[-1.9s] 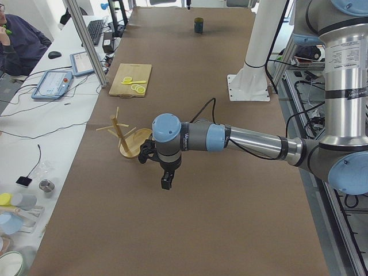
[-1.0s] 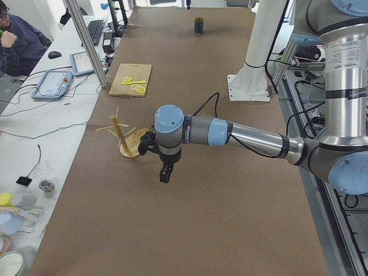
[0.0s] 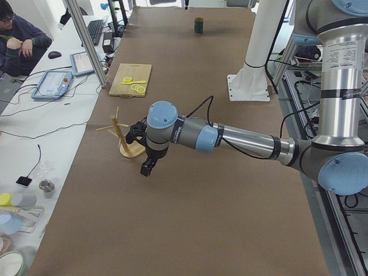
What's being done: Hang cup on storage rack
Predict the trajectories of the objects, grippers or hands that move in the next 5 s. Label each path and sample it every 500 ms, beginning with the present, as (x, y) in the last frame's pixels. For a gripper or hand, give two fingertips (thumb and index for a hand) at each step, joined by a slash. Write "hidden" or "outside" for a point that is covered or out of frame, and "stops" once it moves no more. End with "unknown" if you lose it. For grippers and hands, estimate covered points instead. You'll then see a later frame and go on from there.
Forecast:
dark blue mug with yellow inside: (199, 25) (199, 25) (199, 25) (199, 25) (199, 25) (191, 25) (182, 25) (175, 26) (175, 36) (175, 46) (177, 60)
hand on the left: (16, 39)/(22, 43) (24, 40)/(30, 44) (29, 41)/(36, 44) (30, 41)/(37, 44) (30, 41)/(37, 44) (25, 40)/(31, 44) (18, 39)/(24, 43) (12, 37)/(18, 42) (10, 35)/(15, 38) (8, 32)/(12, 34) (7, 31)/(11, 33)
hand on the right: (20, 54)/(25, 57) (24, 55)/(29, 60) (28, 56)/(32, 61) (30, 56)/(33, 61) (30, 56)/(33, 61) (27, 54)/(30, 59) (23, 52)/(26, 56) (20, 50)/(22, 54) outside outside outside
robot's right gripper: (185, 11)/(185, 6) (195, 16)/(194, 12) (199, 20)/(198, 15) (199, 22)/(199, 19) (198, 21)/(198, 21) (194, 20)/(194, 20) (183, 19)/(183, 19) (177, 21)/(177, 21) (176, 28)/(176, 28) (178, 41)/(179, 41) (181, 56)/(182, 56)

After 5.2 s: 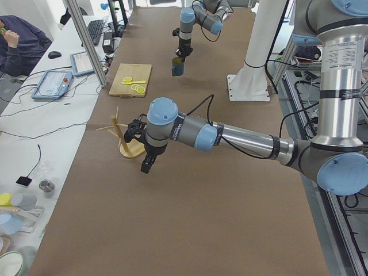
dark blue mug with yellow inside: (178, 67) (182, 76) (182, 80) stops
robot's left gripper: (147, 170)/(156, 152) (147, 171)/(157, 153) (147, 172)/(157, 154) (147, 172)/(157, 154) (149, 169)/(158, 151) (147, 164)/(158, 146) (146, 155)/(159, 140) (153, 139)/(166, 127) (160, 129)/(172, 118) (158, 121)/(171, 112) (162, 105)/(173, 97)
robot's right gripper: (182, 62)/(183, 61) (187, 72)/(188, 72) (187, 75)/(187, 75) (185, 76)/(187, 75) (177, 68)/(185, 65) (174, 53)/(183, 49) (169, 37)/(175, 32) (171, 22)/(175, 16) (178, 12)/(180, 5) (188, 6)/outside (193, 3)/outside

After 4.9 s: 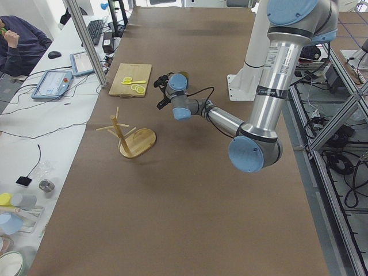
dark blue mug with yellow inside: (182, 81) (182, 81) (182, 81) (182, 81) (182, 81) (182, 81) (182, 80) (182, 80) (182, 78) (181, 76) (179, 71)
robot's left gripper: (161, 107)/(172, 98) (167, 100)/(177, 92) (176, 97)/(185, 90) (177, 97)/(185, 90) (178, 94)/(183, 90) (177, 92)/(181, 88) (175, 91)/(179, 87) (175, 90)/(179, 87) (176, 90)/(178, 88) (177, 87)/(177, 86) (176, 83)/(177, 83)

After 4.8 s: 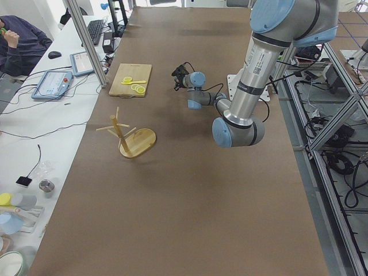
dark blue mug with yellow inside: (181, 74) (177, 67) (171, 60) (164, 55) (152, 59) (140, 65) (134, 76) (129, 86) (124, 96) (123, 101) (122, 106)
robot's left gripper: (177, 84)/(177, 84) (175, 79)/(176, 79) (174, 71)/(174, 70) (169, 64)/(169, 63) (155, 62)/(155, 62) (144, 72)/(143, 72) (133, 82)/(132, 82) (132, 92)/(131, 92) (133, 98)/(132, 98) (132, 105)/(132, 105) (131, 108)/(130, 108)

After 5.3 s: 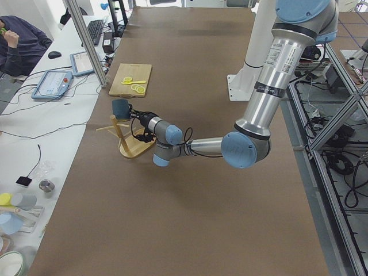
robot's left gripper: (131, 110)/(130, 110) (131, 111)/(130, 111) (136, 112)/(128, 110) (141, 112)/(129, 108) (146, 105)/(134, 101) (153, 97)/(143, 89) (158, 93)/(155, 79) (160, 100)/(165, 85) (157, 109)/(169, 97) (149, 116)/(163, 107) (139, 128)/(155, 123)

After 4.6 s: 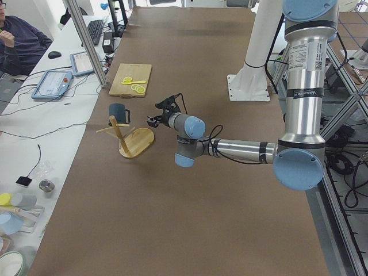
hand on the right: outside outside outside outside outside outside outside (89, 22)/(95, 21) (91, 23)/(97, 22) (83, 31)/(89, 31) (73, 41)/(78, 41)
robot's left gripper: (148, 119)/(162, 111) (136, 134)/(151, 130) (134, 159)/(149, 154) (140, 177)/(154, 166) (152, 184)/(162, 169) (164, 191)/(169, 172) (166, 194)/(170, 174) (166, 193)/(170, 173) (167, 195)/(171, 175) stops

